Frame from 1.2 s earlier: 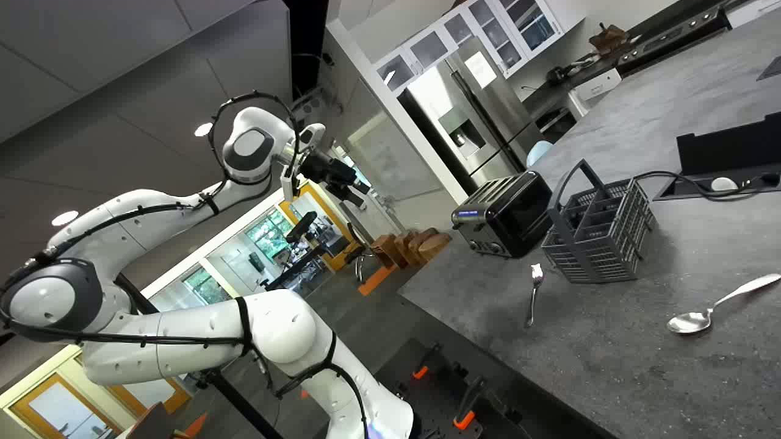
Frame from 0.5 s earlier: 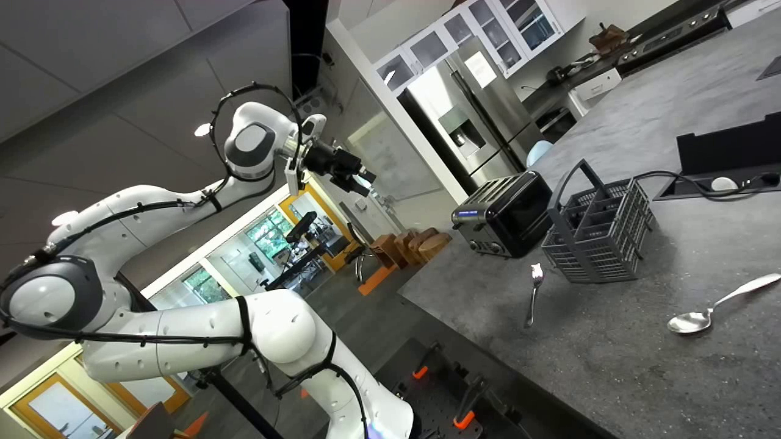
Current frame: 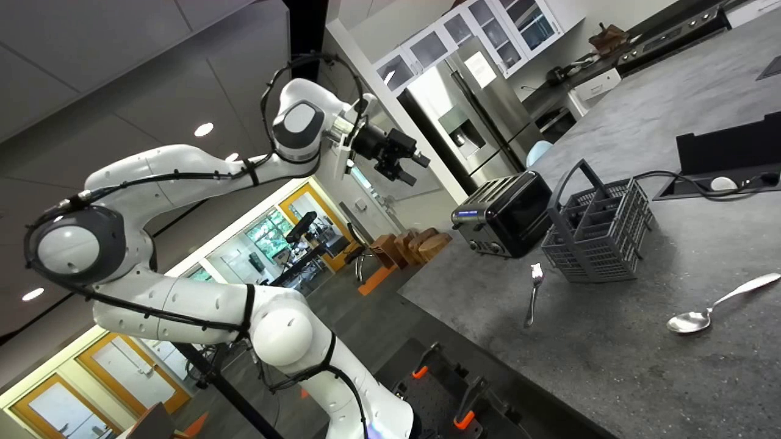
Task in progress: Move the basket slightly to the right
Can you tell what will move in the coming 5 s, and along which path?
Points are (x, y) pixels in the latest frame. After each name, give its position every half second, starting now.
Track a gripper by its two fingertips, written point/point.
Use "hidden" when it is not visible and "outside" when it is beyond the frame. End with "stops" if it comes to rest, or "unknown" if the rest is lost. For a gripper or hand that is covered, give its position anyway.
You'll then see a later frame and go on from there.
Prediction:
gray plastic cutlery basket: (598, 228) (598, 228) (598, 228) (598, 228) (598, 228) (598, 228) (600, 226) (612, 207) (624, 188) (661, 187) (707, 191)
gripper: (429, 163)/(415, 181) (486, 159)/(465, 180) (527, 162)/(501, 180) (530, 163)/(503, 180) (560, 169)/(529, 185) (582, 178)/(553, 189) (575, 187)/(566, 190) (573, 187)/(569, 188) (583, 153)/(580, 154) (632, 130)/(630, 129) (686, 138)/(685, 136)

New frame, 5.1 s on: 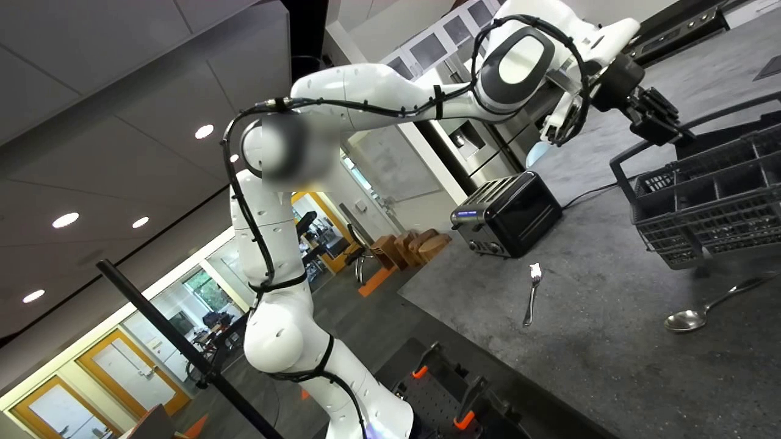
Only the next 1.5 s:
gray plastic cutlery basket: (719, 193) (725, 200) (730, 206) (730, 208)
gripper: (692, 144)/(692, 141) (704, 152)/(705, 149) (714, 156)/(716, 148) (682, 119)/(686, 99)

